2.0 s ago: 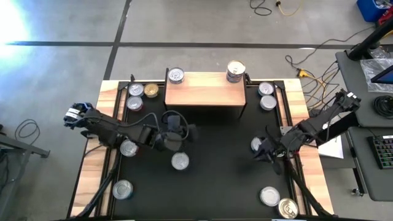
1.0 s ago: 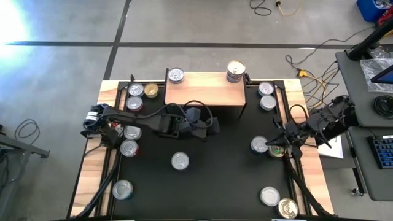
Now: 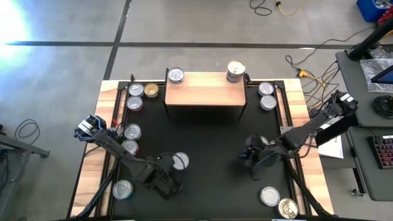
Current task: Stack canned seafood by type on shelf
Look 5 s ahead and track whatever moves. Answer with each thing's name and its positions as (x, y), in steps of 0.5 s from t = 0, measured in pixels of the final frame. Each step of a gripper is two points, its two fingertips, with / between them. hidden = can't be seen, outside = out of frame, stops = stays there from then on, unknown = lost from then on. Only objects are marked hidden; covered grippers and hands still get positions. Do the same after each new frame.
silver-lidded seafood can: (180, 161) (181, 161) (177, 153) (175, 147) (176, 148) (180, 151) (185, 156) (186, 157) (181, 157) stops
left gripper: (178, 188)/(181, 182) (181, 174)/(185, 168) (182, 167)/(186, 162) (176, 160)/(180, 155) (170, 153)/(173, 149) (176, 155)/(179, 150) (182, 167)/(186, 162) (178, 173)/(182, 167) (170, 168)/(174, 163) (174, 165)/(177, 160) (172, 162)/(174, 156)
right gripper: (239, 158)/(239, 155) (227, 159)/(227, 156) (221, 153)/(220, 150) (214, 156)/(213, 150) (210, 166)/(209, 155) (210, 168)/(208, 153) (207, 169)/(206, 152) (201, 169)/(201, 150) (190, 169)/(192, 151) (179, 165)/(183, 147) (177, 165)/(180, 147)

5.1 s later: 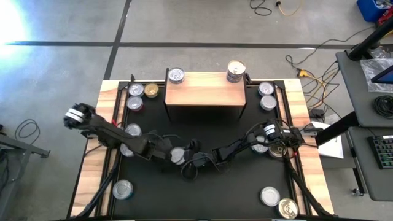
silver-lidded seafood can: (178, 156) (179, 160) (179, 166) (180, 164) (181, 152) (181, 118) (182, 84) (180, 68) (176, 64) (177, 66) (174, 67)
left gripper: (171, 161)/(174, 155) (169, 158)/(172, 153) (176, 165)/(180, 162) (166, 155)/(169, 151) (151, 135)/(154, 130) (159, 107)/(161, 104) (167, 80)/(167, 77) (172, 61)/(172, 60) (176, 49)/(176, 47) (173, 49)/(173, 48) (175, 54)/(175, 52)
right gripper: (176, 165)/(180, 147) (178, 169)/(179, 152) (180, 174)/(178, 157) (180, 172)/(178, 155) (180, 160)/(180, 144) (179, 126)/(181, 110) (178, 92)/(182, 77) (175, 76)/(180, 61) (171, 72)/(177, 58) (172, 74)/(177, 60) (170, 75)/(175, 61)

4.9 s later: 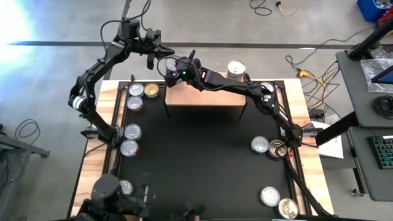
left gripper: (175, 53)/(175, 51) (177, 60)/(177, 58) (177, 62)/(177, 60) (178, 63)/(178, 61) (178, 63)/(178, 61) (178, 65)/(178, 64) (177, 69)/(178, 67) stops

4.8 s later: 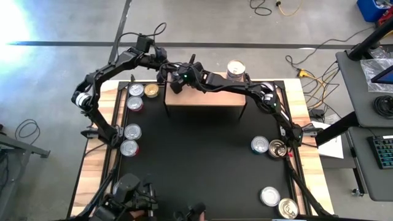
teal-labelled seafood can: (259, 145) (259, 145) (259, 145) (259, 145) (259, 145) (253, 148) (244, 152) (236, 155) (235, 155) (226, 159) (219, 162)
left gripper: (177, 70)/(177, 68) (176, 68)/(176, 66) (172, 69)/(172, 67) (169, 76)/(170, 74) (175, 109)/(177, 106) (176, 132)/(179, 129) (175, 149)/(178, 146) (176, 165)/(178, 162) (183, 177)/(185, 175) (186, 184)/(188, 182) (182, 185)/(184, 183)
right gripper: (171, 82)/(179, 63) (174, 82)/(182, 62) (180, 84)/(186, 64) (190, 94)/(195, 73) (217, 127)/(218, 109) (227, 144)/(227, 129) (227, 152)/(225, 137) (227, 158)/(225, 143) (228, 159)/(227, 146) (225, 167)/(221, 151) (219, 171)/(218, 154)

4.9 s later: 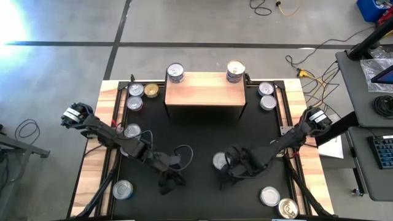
teal-labelled seafood can: (222, 161) (206, 166) (200, 169) (199, 171) (198, 172) (198, 171) (199, 169) (200, 168) (200, 168) (200, 167) (196, 136)
left gripper: (184, 185)/(185, 182) (178, 187)/(180, 184) (178, 186)/(180, 184) (183, 185)/(184, 182) (187, 183)/(189, 180) (192, 178)/(193, 175) (196, 172)/(197, 169) (197, 171)/(197, 168) (195, 169)/(196, 166) (193, 166)/(194, 163) (181, 130)/(182, 127)
right gripper: (222, 170)/(220, 153) (207, 175)/(209, 158) (200, 178)/(204, 160) (199, 179)/(202, 162) (197, 181)/(200, 163) (196, 180)/(200, 162) (197, 177)/(200, 160) (198, 177)/(201, 159) (198, 176)/(201, 159) (198, 176)/(201, 158) (195, 145)/(196, 128)

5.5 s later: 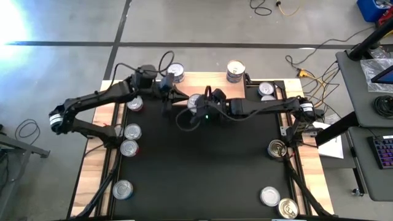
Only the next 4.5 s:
teal-labelled seafood can: (196, 104) (196, 101) (196, 98) (198, 97) (199, 95) (200, 95) (190, 93) (188, 92) (188, 92) (192, 90)
left gripper: (189, 99)/(189, 96) (194, 93)/(195, 91) (200, 91)/(201, 88) (199, 91)/(201, 89) (199, 87)/(200, 85) (185, 78)/(185, 76) (167, 74)/(167, 72) (161, 74)/(161, 72) stops
right gripper: (193, 113)/(195, 96) (193, 109)/(194, 93) (193, 106)/(194, 90) (194, 107)/(195, 87) (197, 106)/(198, 86) (198, 105)/(198, 85) (189, 102)/(191, 84) (186, 101)/(189, 84) (185, 100)/(189, 84) (188, 98)/(191, 82)

